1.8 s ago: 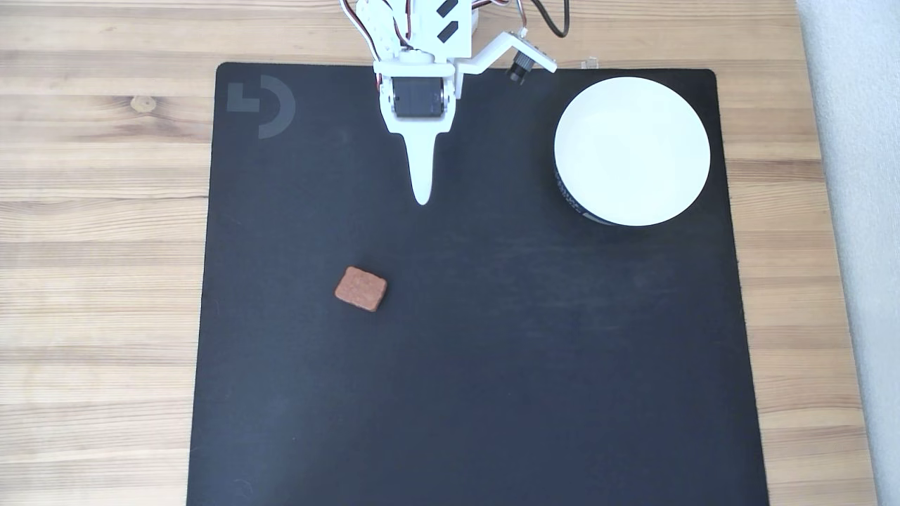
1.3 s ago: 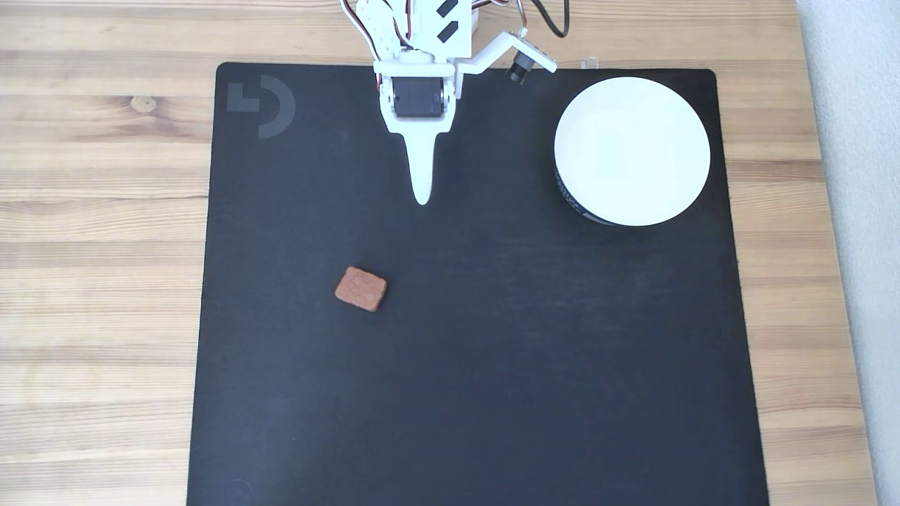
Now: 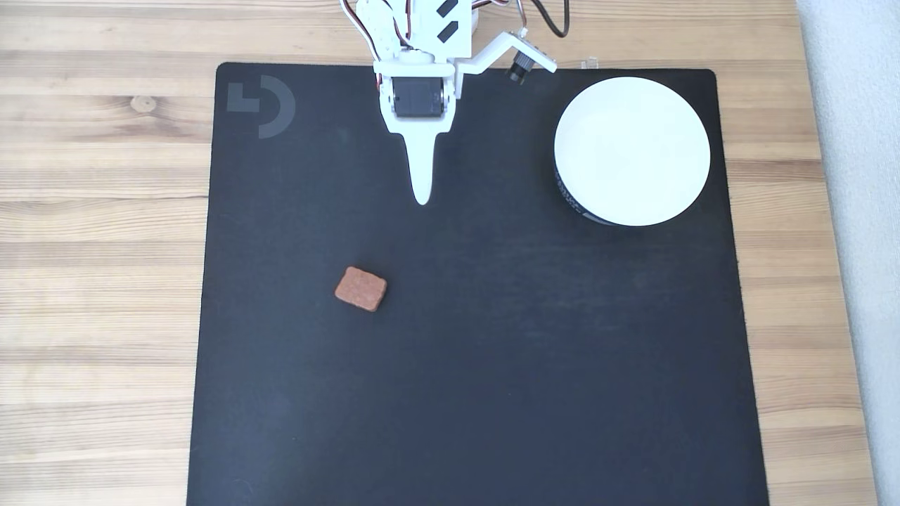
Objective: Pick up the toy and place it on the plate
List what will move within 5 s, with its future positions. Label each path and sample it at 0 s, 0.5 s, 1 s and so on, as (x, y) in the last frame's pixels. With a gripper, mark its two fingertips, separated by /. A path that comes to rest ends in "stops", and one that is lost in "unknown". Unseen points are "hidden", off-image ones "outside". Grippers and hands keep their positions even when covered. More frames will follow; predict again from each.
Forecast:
gripper: (421, 200)/(421, 202) (421, 200)/(421, 202) (421, 200)/(421, 202) (421, 200)/(421, 202) (421, 200)/(421, 202) (421, 200)/(421, 202) (408, 200)/(407, 202) (404, 185)/(404, 186) (388, 263)/(388, 263) (375, 303)/(375, 303) (349, 279)/(349, 279)

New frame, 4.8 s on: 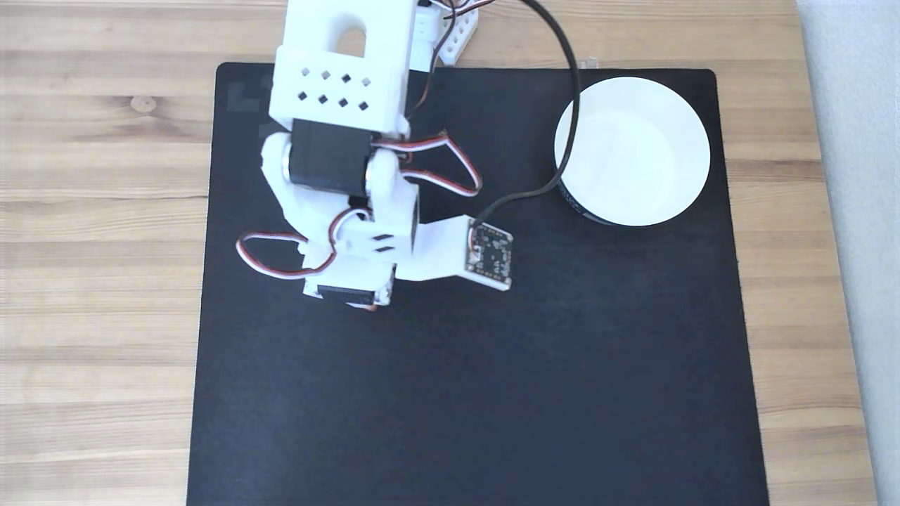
gripper: (370, 294)/(370, 294) (354, 278)/(354, 279) (357, 271)/(344, 304) (356, 269)/(332, 327) (357, 256)/(319, 306) (359, 265)/(321, 316) (368, 260)/(333, 306) (371, 261)/(338, 307) (376, 255)/(346, 302) (377, 255)/(369, 268) (389, 270)/(383, 281)

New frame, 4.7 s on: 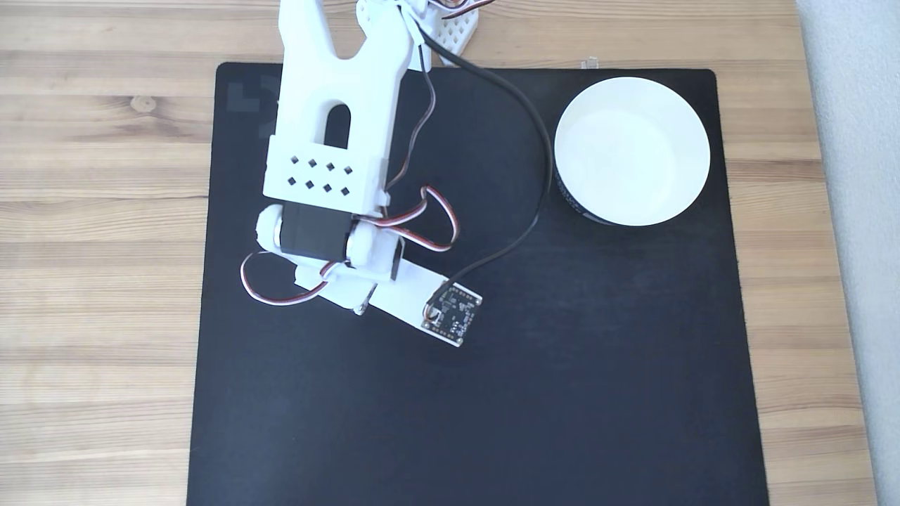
brown toy block: hidden (485, 294) (575, 217) (617, 135) (610, 129) (640, 176) (644, 162) stops
gripper: (377, 256)/(370, 266) (423, 292)/(418, 304) (597, 207)/(599, 216) (614, 138)/(618, 145) (610, 132)/(612, 138) (610, 134)/(619, 157) (592, 162)/(592, 165) (462, 197)/(462, 197) (417, 213)/(417, 213) (411, 202)/(410, 202) (411, 202)/(411, 202)

